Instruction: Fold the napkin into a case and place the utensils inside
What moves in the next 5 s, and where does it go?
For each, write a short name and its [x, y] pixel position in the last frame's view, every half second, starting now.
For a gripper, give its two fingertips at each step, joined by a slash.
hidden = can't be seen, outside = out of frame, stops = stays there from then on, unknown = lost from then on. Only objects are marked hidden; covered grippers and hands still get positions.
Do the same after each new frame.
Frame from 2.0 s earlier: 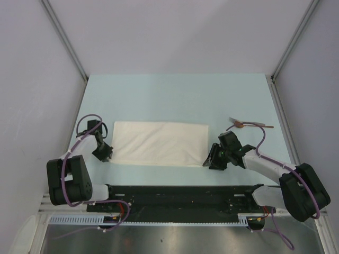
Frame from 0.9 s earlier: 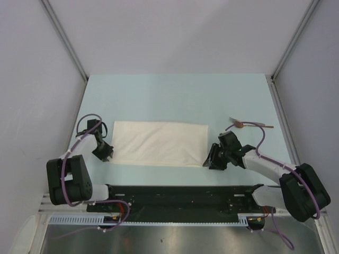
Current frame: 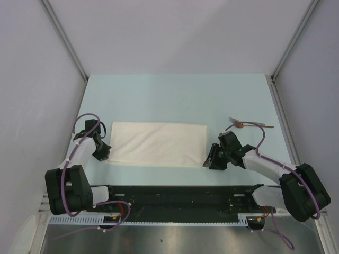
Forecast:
robot's left gripper: [106, 158]/[106, 158] [106, 158]/[106, 158] [106, 159]/[106, 159] [105, 162]/[105, 162] [106, 164]/[106, 164] [102, 161]/[102, 161] [103, 166]/[103, 166] [95, 171]/[102, 160] [106, 139]/[111, 134] [119, 132]/[120, 131] [111, 130]/[113, 128]
robot's right gripper: [204, 165]/[209, 167] [203, 166]/[206, 167] [207, 164]/[207, 164] [206, 163]/[206, 163] [206, 163]/[206, 163] [205, 158]/[205, 158] [204, 163]/[204, 163] [204, 164]/[206, 165] [198, 147]/[204, 148] [191, 125]/[193, 126] [197, 121]/[199, 122]

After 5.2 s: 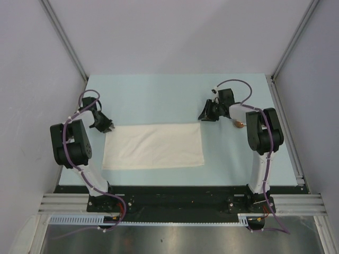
white cloth napkin: [154, 147] [154, 147] [154, 147] [154, 147] [154, 147] [154, 147] [154, 147] [154, 147] [154, 147] [153, 147] [161, 146]
robot's left gripper: [111, 130]/[113, 128] [144, 119]/[145, 119] [159, 130]/[160, 130] [143, 125]/[143, 125] [112, 123]/[113, 122] [135, 126]/[136, 125] [156, 141]/[158, 140] [150, 136]/[152, 135] [152, 136]/[154, 135] stops
robot's right gripper: [199, 119]/[202, 119] [197, 120]/[206, 122] [173, 131]/[176, 132] [183, 126]/[185, 127] [183, 125]/[185, 126] [162, 124]/[165, 125] [158, 123]/[161, 125] [178, 115]/[192, 117] [191, 141]/[205, 140] [190, 145]/[198, 144] [196, 142]/[196, 142]

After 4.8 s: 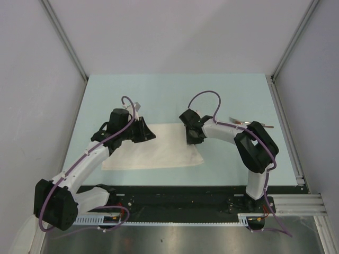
white cloth napkin: [152, 147] [170, 146] [176, 146] [164, 146] [162, 146] [160, 146] stops
robot's left gripper: [153, 137]/[155, 136] [153, 137]/[156, 136] [148, 136]/[150, 135] [138, 139]/[140, 138] [137, 141]/[139, 140] [135, 145]/[137, 144] [132, 145]/[134, 144] [130, 143]/[133, 141] [133, 142]/[141, 138] [136, 138]/[143, 134] [137, 138]/[144, 134]
robot's right gripper: [191, 144]/[194, 143] [215, 144]/[215, 144] [213, 135]/[213, 135] [170, 142]/[170, 142] [154, 143]/[154, 143] [148, 142]/[148, 142] [145, 141]/[145, 141] [136, 138]/[145, 138] [149, 125]/[162, 124] [160, 145]/[170, 144] [157, 151]/[165, 151]

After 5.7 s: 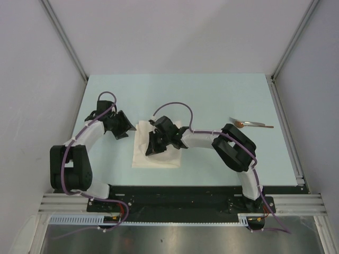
robot's left gripper: [128, 135]/[135, 130] [133, 131]/[139, 127] [136, 127]/[140, 124] [139, 126]/[139, 126] [136, 125]/[136, 125] [134, 126]/[137, 125] [124, 120]/[130, 117] [142, 148]/[144, 147] [129, 152]/[133, 149] [133, 158]/[133, 158] [128, 147]/[129, 147]
robot's right gripper: [147, 155]/[147, 155] [145, 161]/[145, 161] [144, 159]/[144, 159] [144, 160]/[144, 160] [142, 161]/[142, 161] [140, 165]/[141, 165] [140, 165]/[146, 164] [158, 161]/[164, 162] [172, 164]/[178, 165] [163, 162]/[169, 162] [173, 157]/[178, 158]

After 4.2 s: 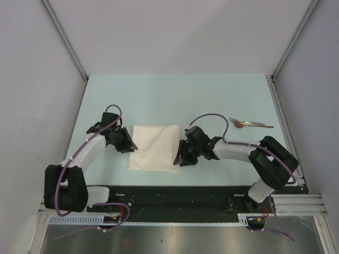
white cloth napkin: [155, 148] [155, 148] [155, 148] [155, 148] [155, 148] [155, 148] [155, 148] [155, 148] [154, 149] [173, 144] [179, 138]
robot's left gripper: [134, 150]/[136, 149] [130, 163]/[130, 163] [137, 134]/[137, 134] [143, 128]/[143, 128] [139, 122]/[139, 122] [140, 128]/[140, 128] [133, 122]/[136, 120] [138, 131]/[143, 129] [138, 125]/[143, 123] [148, 123]/[153, 121] [152, 133]/[157, 131]
robot's right gripper: [174, 164]/[179, 165] [171, 168]/[177, 169] [172, 139]/[177, 140] [176, 128]/[178, 129] [182, 124]/[184, 125] [174, 126]/[176, 127] [184, 121]/[189, 122] [174, 160]/[184, 162] [175, 169]/[177, 169] [204, 140]/[204, 140] [204, 123]/[214, 126]

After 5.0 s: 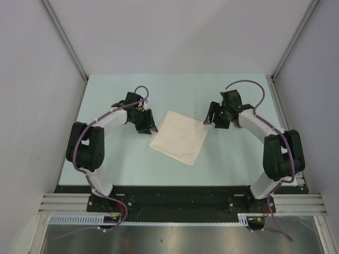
white cloth napkin: [180, 138] [180, 138] [180, 143] stops
robot's left gripper: [152, 133]/[157, 131] [149, 141]/[155, 140] [155, 152]/[155, 151] [154, 152]/[160, 150] [153, 139]/[156, 137] [156, 136]/[158, 134] [157, 134]/[158, 133] [157, 133]/[157, 133] [156, 130]/[156, 130] [150, 133]/[154, 130] [161, 147]/[162, 147]
robot's right gripper: [204, 124]/[214, 127] [198, 153]/[208, 155] [194, 158]/[204, 160] [184, 159]/[195, 159] [164, 160]/[171, 159] [160, 167]/[167, 165] [161, 167]/[166, 165] [163, 165]/[163, 165] [156, 161]/[156, 161] [158, 167]/[168, 162] [200, 156]/[208, 157]

